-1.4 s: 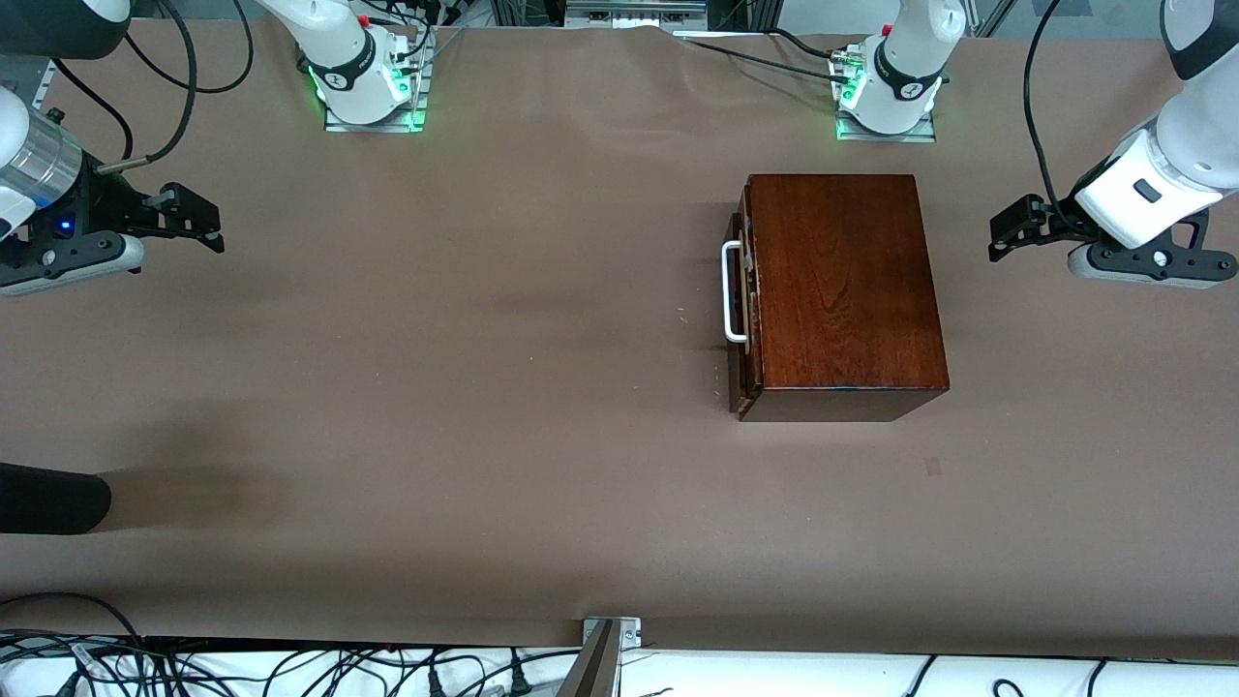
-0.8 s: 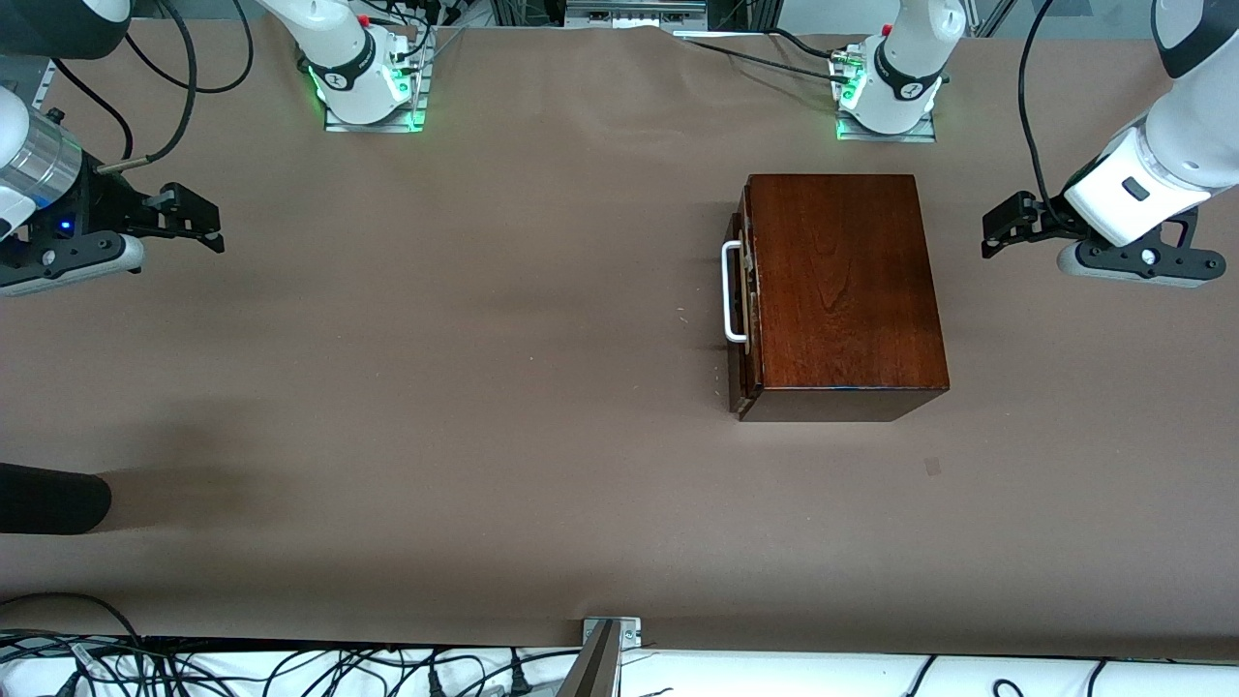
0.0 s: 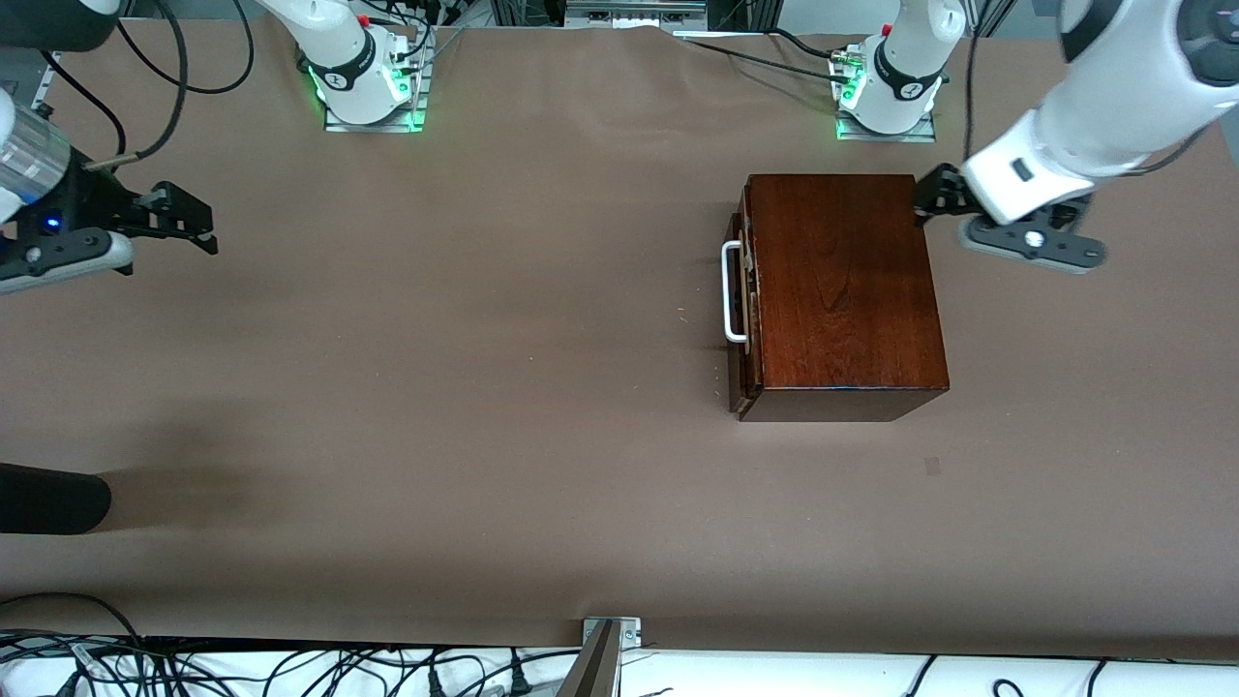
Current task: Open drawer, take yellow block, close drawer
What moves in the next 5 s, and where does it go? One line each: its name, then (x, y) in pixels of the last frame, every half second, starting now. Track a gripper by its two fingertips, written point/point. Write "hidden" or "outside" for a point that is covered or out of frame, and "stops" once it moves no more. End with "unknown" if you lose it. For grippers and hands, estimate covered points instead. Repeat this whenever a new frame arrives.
wooden drawer with white handle: (809, 294) (809, 294) (809, 294) (809, 294) (809, 294) (805, 294) (790, 294) (767, 294) (740, 294) stops
yellow block: hidden hidden hidden hidden hidden hidden (753, 277) (734, 279) (705, 280) stops
robot's left gripper: (926, 214)/(999, 232) (784, 232)/(853, 243) (704, 261)/(765, 262) (695, 270)/(752, 268) (691, 279)/(746, 275) (678, 282)/(732, 279) (655, 281)/(707, 278) (634, 282)/(686, 276) (604, 277)/(656, 273) (616, 264)/(674, 259) (737, 269)/(807, 266)
robot's right gripper: (132, 267)/(210, 249) (104, 267)/(185, 251) (113, 274)/(192, 258) (108, 274)/(188, 258) (107, 274)/(187, 258) (106, 274)/(186, 258) (106, 274)/(185, 259) (115, 279)/(193, 263) (136, 280)/(213, 260) (160, 280)/(237, 256) (212, 271)/(281, 237)

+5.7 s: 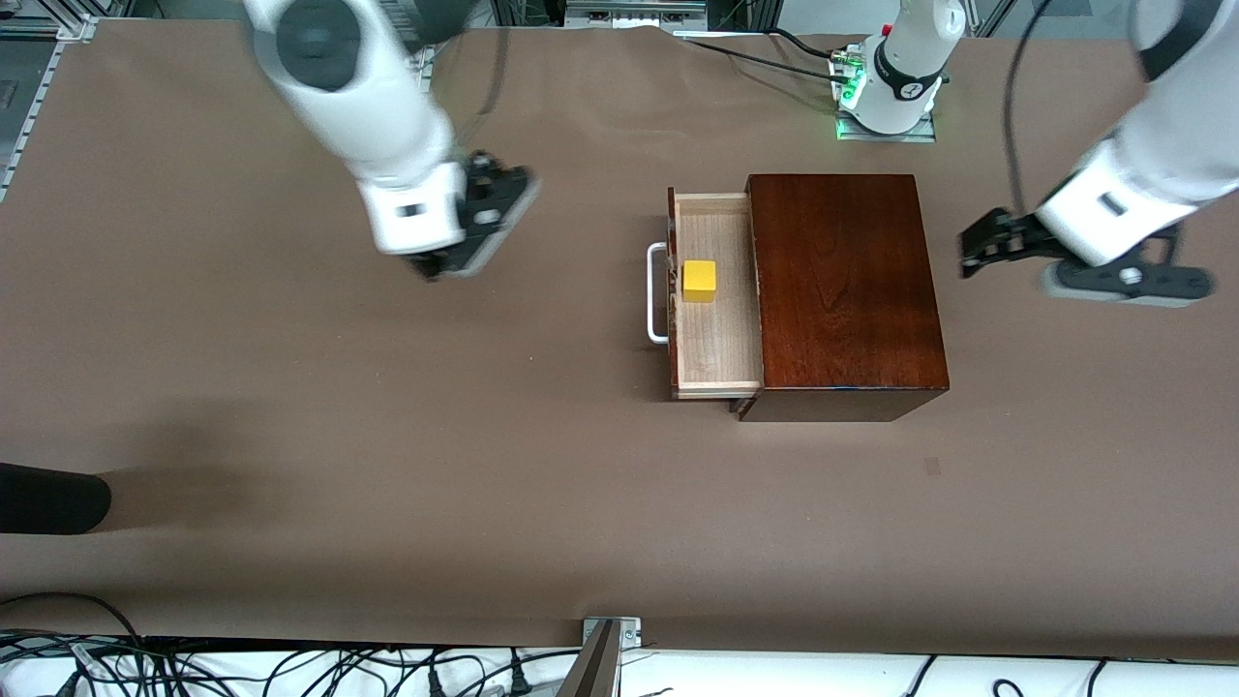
yellow block: (699, 281) (699, 281) (699, 281) (699, 281) (699, 281) (699, 284) (698, 281) (671, 265) (531, 306) (347, 362) (284, 342)
robot's left gripper: (969, 265)/(1048, 272) (1014, 269)/(1093, 275) (1002, 266)/(1077, 272) (1021, 270)/(1094, 273) (1015, 258)/(1091, 263) (1010, 255)/(1086, 261) (1007, 250)/(1083, 256) (1008, 247)/(1084, 253) (960, 208)/(1033, 231) (842, 170)/(882, 223) (708, 159)/(732, 221)
robot's right gripper: (452, 272)/(496, 218) (616, 280)/(640, 225) (679, 289)/(686, 239) (695, 304)/(697, 255) (696, 312)/(697, 265) (697, 308)/(698, 271) (696, 303)/(697, 275) (688, 274)/(697, 244) (507, 322)/(536, 290) (297, 379)/(338, 354) (267, 337)/(302, 323)

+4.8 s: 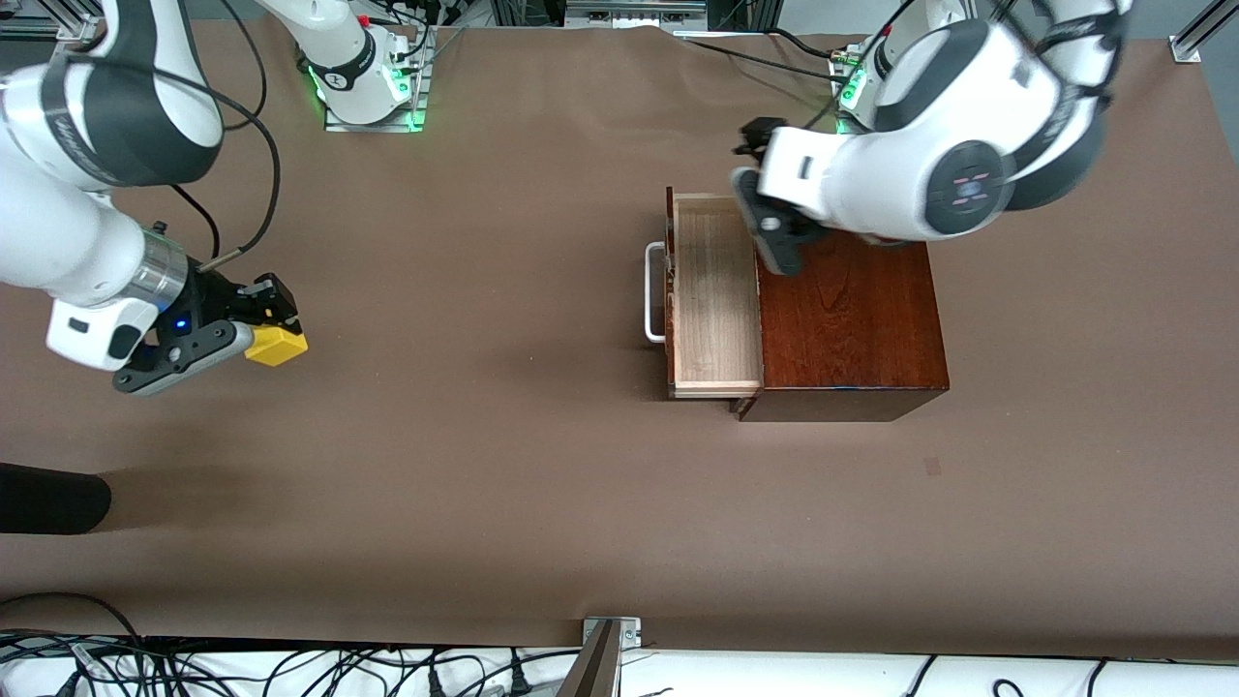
wooden drawer with white handle: (732, 294) (732, 294) (732, 294) (740, 294) (767, 294) (798, 294) (807, 294) stops
yellow block: (275, 345) (302, 337) (325, 338) (342, 339) stops
robot's left gripper: (748, 150)/(776, 211) (656, 199)/(663, 262) (618, 243)/(610, 297) (648, 258)/(644, 310) (677, 254)/(674, 307) (713, 257)/(712, 311) (720, 256)/(720, 311) (727, 257)/(728, 312) (814, 261)/(832, 326) (956, 294)/(1003, 359) (1000, 257)/(1081, 290)
robot's right gripper: (258, 347)/(295, 330) (285, 338)/(318, 328) (313, 338)/(343, 334) (328, 340)/(357, 337) (324, 341)/(361, 337) (257, 345)/(314, 339) (176, 316)/(243, 311) (123, 292)/(199, 286) (143, 296)/(218, 289) stops

